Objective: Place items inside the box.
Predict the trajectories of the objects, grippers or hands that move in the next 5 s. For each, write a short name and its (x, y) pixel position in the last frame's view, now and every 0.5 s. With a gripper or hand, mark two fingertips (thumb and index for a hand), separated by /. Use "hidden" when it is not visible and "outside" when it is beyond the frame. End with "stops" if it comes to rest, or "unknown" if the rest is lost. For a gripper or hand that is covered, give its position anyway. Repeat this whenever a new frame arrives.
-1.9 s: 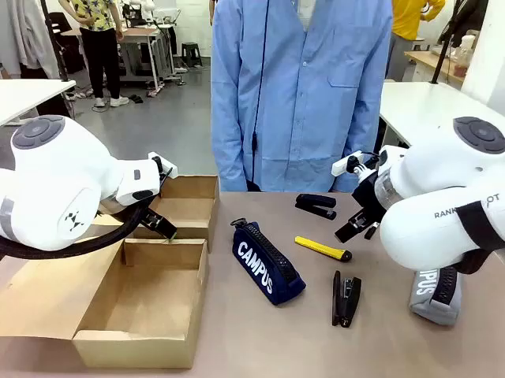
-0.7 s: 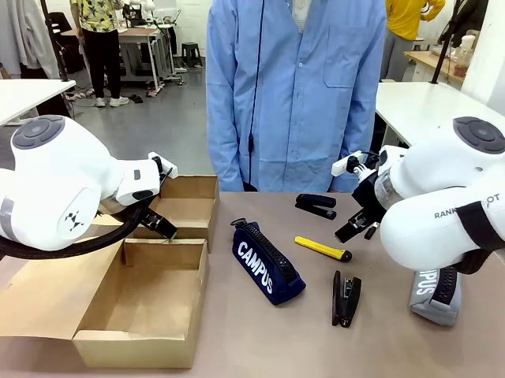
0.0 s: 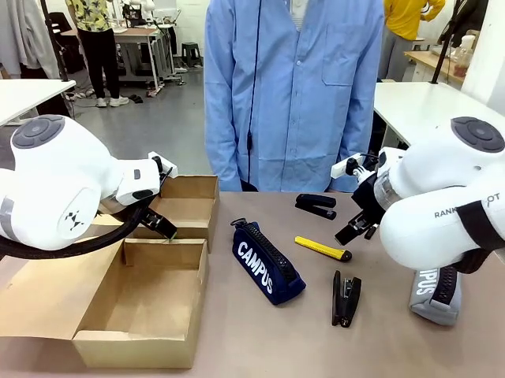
grey CAMPUS pencil case: (438, 279) (438, 279) (438, 279) (438, 279) (438, 279) (438, 280) (423, 274) (358, 253) (294, 231) (229, 210) (165, 188)
hand on the left: outside outside outside outside outside (230, 200)/(224, 209) (227, 198)/(221, 207) (213, 190)/(203, 195) (198, 182)/(185, 183) (183, 174)/(168, 172) (168, 165)/(150, 160)
hand on the right: outside outside outside (328, 199)/(333, 207) (363, 192)/(366, 204) (414, 245)/(426, 263) (426, 273)/(442, 296) (403, 253)/(417, 273) (380, 234)/(391, 251) (357, 215)/(366, 228) (335, 196)/(340, 205)
robot's left gripper: (180, 238)/(154, 220) (161, 209)/(132, 202) (7, 175)/(12, 201) outside outside stops
robot's right gripper: (364, 221)/(338, 239) (409, 203)/(378, 208) outside outside outside outside outside outside outside outside outside

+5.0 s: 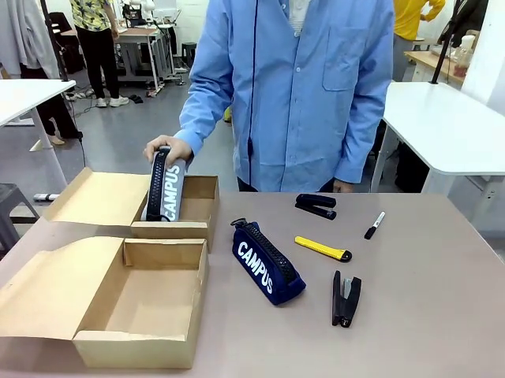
grey CAMPUS pencil case: (165, 188) (167, 200) (169, 209) stops
black and silver stapler: (346, 299) (346, 299) (346, 299) (346, 299) (346, 299) (345, 299) (343, 299) (345, 296) (354, 286) (396, 283) (385, 276)
hand on the left: (168, 165)/(150, 160) (174, 184)/(155, 183) (178, 198)/(158, 203) (209, 185)/(196, 191) outside outside outside outside outside outside outside
hand on the right: (335, 196)/(340, 205) (328, 197)/(334, 207) (322, 198)/(327, 208) (318, 199)/(323, 208) (317, 198)/(322, 207) (320, 197)/(324, 207) (324, 200)/(328, 210) (324, 196)/(328, 205) (322, 192)/(326, 199) (356, 204)/(376, 213) (365, 227)/(376, 228)
robot's right gripper: outside (451, 253)/(416, 233) (381, 284)/(337, 272) (380, 303)/(334, 290) (373, 306)/(330, 290) (359, 307)/(319, 292) (340, 303)/(337, 302) (349, 303)/(331, 297) (358, 292)/(339, 285) (408, 281)/(387, 277) (394, 277)/(373, 270)

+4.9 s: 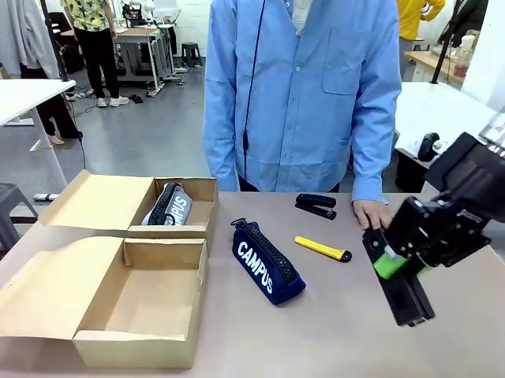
black and silver stapler: (398, 277) (334, 273) (336, 261) (184, 261) (155, 281) (146, 288) (145, 289) (140, 293) (143, 301) (146, 305) (146, 305)
hand on the right: (365, 227)/(376, 228) outside outside outside outside (335, 198)/(341, 207) outside outside outside outside outside
robot's right gripper: (403, 282)/(383, 276) (341, 277)/(318, 271) (351, 268)/(329, 256) (206, 261)/(184, 245) (151, 302)/(125, 290) (158, 302)/(132, 293) (159, 289)/(136, 282) (151, 292)/(130, 286) (151, 295)/(118, 286) (151, 295)/(103, 279) (179, 276)/(127, 254)

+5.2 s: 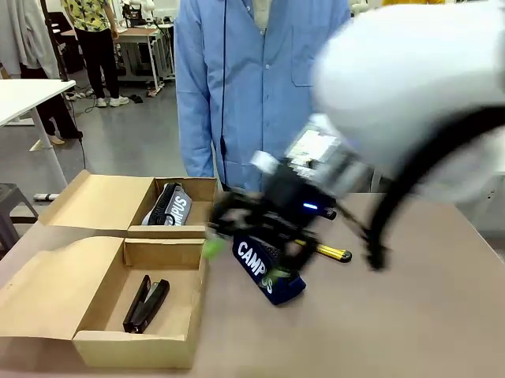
black stapler: (316, 206) (316, 206) (316, 207) (281, 196) (222, 176) (193, 211) stops
hand on the left: outside (267, 182)/(261, 188) (310, 195)/(303, 203) (295, 193)/(285, 202) (223, 176)/(209, 183) (201, 207)/(184, 217) (247, 177)/(241, 186) (261, 177)/(256, 184) outside outside outside
hand on the right: outside outside (336, 199)/(341, 209) outside outside outside outside outside (315, 199)/(320, 209) (317, 200)/(322, 209) outside
robot's right gripper: (243, 281)/(193, 254) (309, 312)/(258, 286) (341, 257)/(301, 221) outside outside outside outside outside (450, 228)/(413, 209) (455, 231)/(419, 216) (351, 208)/(320, 212)

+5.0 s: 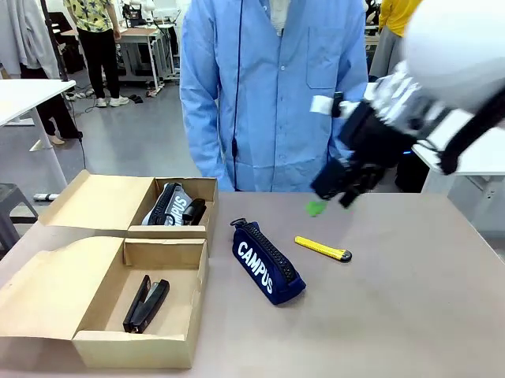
yellow utility knife: (324, 249) (324, 249) (320, 237) (317, 225) (274, 203) (189, 194) (186, 206) (187, 211) (188, 215) stops
hand on the left: outside (297, 187)/(288, 195) (310, 198)/(308, 205) (322, 208)/(328, 215) (288, 201)/(292, 206) (196, 193)/(184, 197) (189, 202)/(180, 208) (188, 210)/(175, 214) (189, 212)/(174, 213) (193, 192)/(181, 195) outside
robot's right gripper: (351, 208)/(320, 212) (309, 230)/(279, 241) outside/(499, 211) outside outside (447, 236)/(407, 214) (307, 221)/(266, 219) (308, 221)/(268, 221) (289, 238)/(252, 248) (276, 260)/(244, 271) (268, 260)/(249, 267)

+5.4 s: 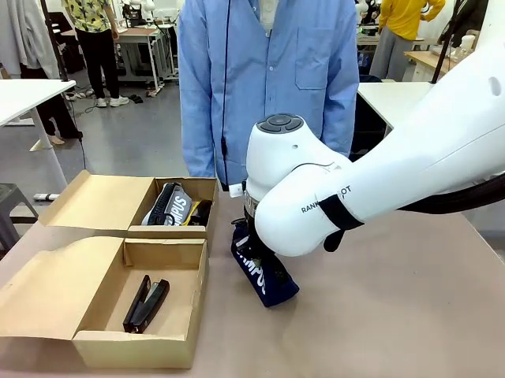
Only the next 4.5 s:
navy CAMPUS pencil case: (263, 264) (285, 254) (379, 297) (360, 300) (182, 264) (328, 272) (425, 290) (463, 298) (427, 290) (305, 251)
cardboard box with hinged lid: (138, 210) (138, 210) (138, 210) (138, 210) (138, 210) (138, 210) (158, 202) (170, 204) (173, 212) (173, 213)
hand on the left: outside outside outside outside outside (122, 155)/(131, 167) (144, 130)/(148, 143) (186, 144)/(181, 148) (216, 176)/(209, 176) (219, 176)/(212, 183)
hand on the right: outside outside outside (313, 187)/(319, 194) (160, 155)/(145, 170) (80, 191)/(72, 224) (116, 170)/(103, 204) (169, 184)/(163, 201) (200, 211)/(205, 223) (205, 219)/(212, 221)
robot's right gripper: (265, 262)/(257, 264) (276, 250)/(273, 251) (376, 291)/(371, 291) (364, 297)/(360, 296) (199, 258)/(195, 256) (309, 263)/(305, 262) (464, 294)/(459, 292) (469, 294)/(464, 291) (439, 289)/(434, 288) (305, 249)/(301, 249)

